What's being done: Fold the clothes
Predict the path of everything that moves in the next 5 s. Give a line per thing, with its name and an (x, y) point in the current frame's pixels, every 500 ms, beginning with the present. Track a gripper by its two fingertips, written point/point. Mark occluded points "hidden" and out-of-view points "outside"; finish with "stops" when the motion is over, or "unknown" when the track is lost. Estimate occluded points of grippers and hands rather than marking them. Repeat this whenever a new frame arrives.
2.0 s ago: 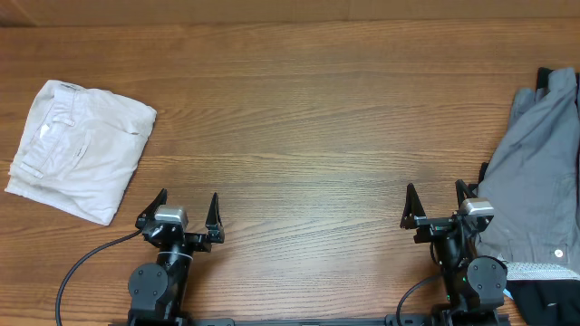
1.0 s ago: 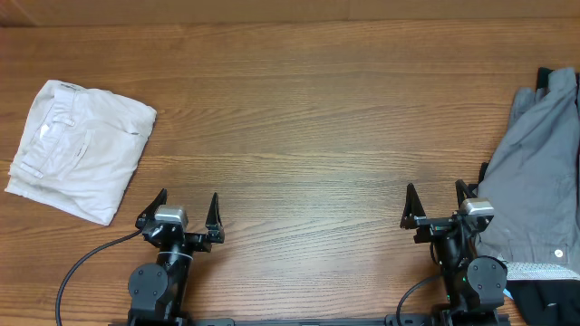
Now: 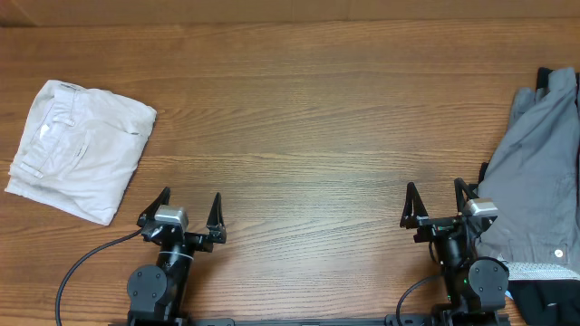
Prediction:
grey shorts: (542, 181) (542, 181) (542, 181) (542, 181) (542, 181) (542, 181) (537, 174) (527, 161) (518, 149) (463, 155) (441, 155)
robot's left gripper: (171, 189)/(218, 194) (174, 190)/(220, 197) (174, 179)/(222, 183) (181, 176)/(226, 177) (181, 176)/(226, 177) (181, 176)/(226, 177) (181, 176)/(226, 177) (181, 175)/(226, 176) (181, 172)/(226, 174) (181, 170)/(226, 171) (203, 168)/(244, 166)
robot's right gripper: (410, 184)/(456, 180) (418, 179)/(463, 179) (410, 156)/(455, 166) (459, 197)/(502, 225) (492, 225)/(522, 260) (483, 233)/(504, 258) (478, 237)/(493, 256) (475, 248)/(475, 248) (410, 143)/(410, 143) (306, 158)/(309, 157) (351, 140)/(394, 150)

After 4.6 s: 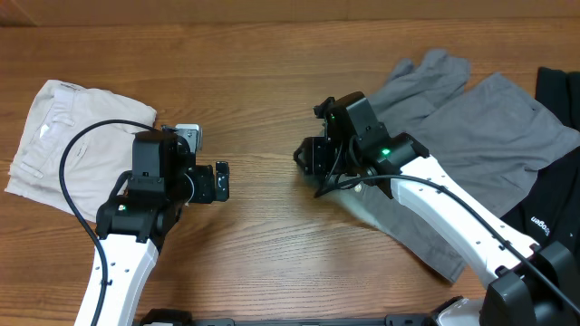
grey shorts: (449, 157) (439, 154) (428, 152) (417, 149) (381, 141) (344, 133) (308, 125) stops
robot's left gripper: (182, 170)/(227, 171) (215, 169)/(255, 166) (287, 188)/(311, 180) (277, 144)/(277, 144) (197, 131)/(227, 106) (221, 166)/(244, 149) (232, 167)/(252, 150) (234, 175)/(257, 154) stops
robot's right gripper: (296, 157)/(313, 156) (373, 137)/(416, 151) (403, 146)/(446, 165) (406, 158)/(451, 178) stops

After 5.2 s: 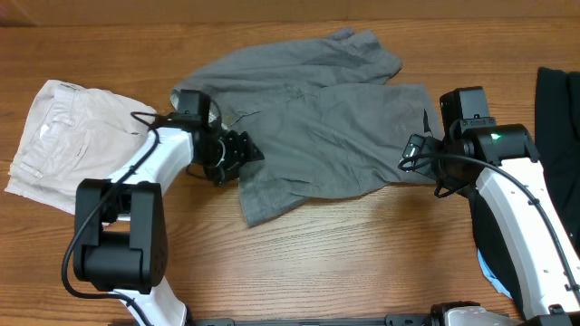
grey shorts: (308, 125) (308, 125) (308, 125) (308, 129) (307, 134) (307, 135) (307, 135) (307, 135) (310, 136) stops
robot's left gripper: (241, 174)/(264, 156) (237, 177)/(262, 161) (246, 166)/(249, 164) (246, 199)/(246, 199) (199, 170)/(228, 150) (215, 173)/(238, 159) (230, 214)/(255, 203) (232, 225)/(258, 215) (239, 232)/(271, 223) (261, 259)/(292, 245) (274, 254)/(289, 245)
robot's right gripper: (407, 163)/(452, 181) (407, 163)/(452, 182) (407, 163)/(452, 182) (409, 165)/(455, 184) (411, 165)/(457, 184) (411, 169)/(455, 188) (417, 176)/(447, 197) (428, 199)/(431, 201) (438, 200)/(439, 201) stops

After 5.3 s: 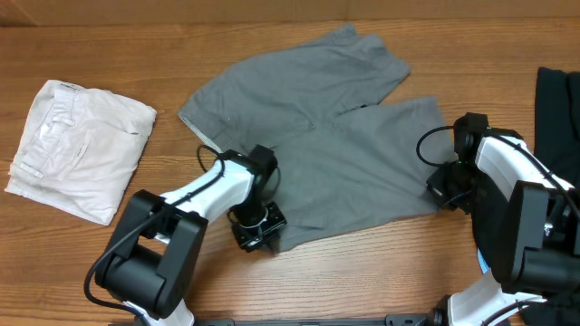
grey shorts: (314, 138) (303, 138) (294, 150) (300, 136) (291, 134) (289, 132) (284, 134) (284, 134) (289, 138) (304, 152) (315, 160)
robot's left gripper: (274, 253)/(274, 252) (236, 240)/(237, 240) (224, 255)/(225, 255) (213, 198)/(213, 198) (200, 171)/(201, 171) (191, 178)/(201, 159) (164, 154)/(177, 128) (212, 181)/(236, 164) (215, 191)/(241, 175) (208, 189)/(234, 174) (199, 161)/(228, 144)
robot's right gripper: (442, 207)/(444, 208) (429, 205)/(429, 206) (448, 189)/(448, 189) (431, 80)/(431, 80) (377, 59)/(377, 59) (345, 46)/(363, 47) (389, 86)/(429, 97) (372, 126)/(401, 137) (356, 130)/(362, 131) (399, 191)/(399, 191) (405, 177)/(428, 191)

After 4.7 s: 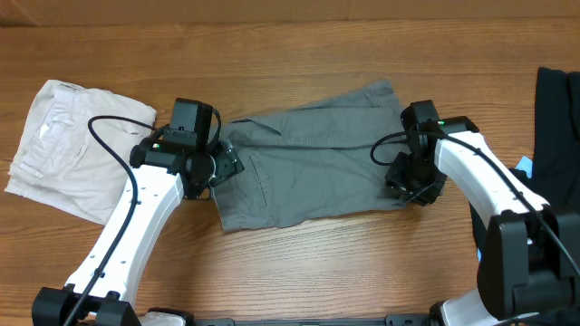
grey shorts: (314, 160) (315, 160) (316, 160) (317, 162) (320, 165) (329, 163) (331, 161) (324, 162) (319, 162) stops
robot's left gripper: (207, 181)/(236, 164) (194, 149)/(222, 131) (217, 133)/(224, 129) (218, 151)/(219, 151) (218, 167)/(218, 167) (228, 209)/(228, 209) (232, 208)/(232, 208) (220, 219)/(220, 219) (205, 202)/(206, 202) (181, 198)/(195, 182) (147, 154)/(165, 136)
robot's right gripper: (394, 190)/(412, 200) (416, 149)/(439, 164) (412, 147)/(435, 159) (409, 136)/(427, 145) (409, 126)/(409, 126) (423, 72)/(423, 72) (432, 73)/(432, 73) (413, 64)/(413, 64) (391, 68)/(391, 68) (381, 64)/(389, 66) (426, 94)/(451, 105)

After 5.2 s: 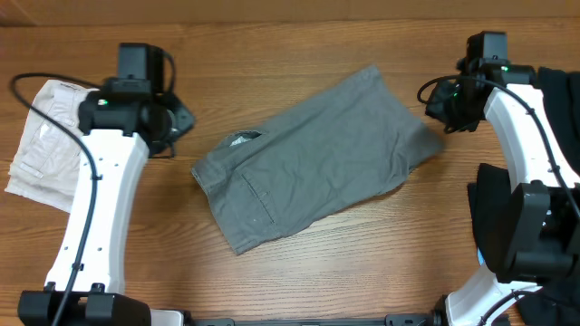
grey shorts: (316, 162) (316, 162) (311, 161) (311, 161) (311, 161) (311, 161) (315, 162) (317, 161) (322, 162) (331, 165) (308, 167)
robot's left gripper: (173, 135)/(185, 126) (216, 163)/(224, 160) (202, 165)/(210, 161) (203, 152)/(212, 147) (167, 161)/(207, 144) (189, 190)/(228, 169) (214, 171)/(244, 156) (208, 164)/(242, 148) (190, 167)/(228, 150) (237, 171)/(250, 166) (214, 171)/(215, 171)
robot's right gripper: (425, 114)/(437, 120) (401, 152)/(408, 155) (417, 141)/(426, 144) (414, 149)/(428, 154) (408, 157)/(436, 167) (407, 131)/(437, 139) (418, 159)/(420, 159) (415, 176)/(431, 185) (427, 148)/(454, 162) (427, 150)/(454, 162) (389, 152)/(396, 153)

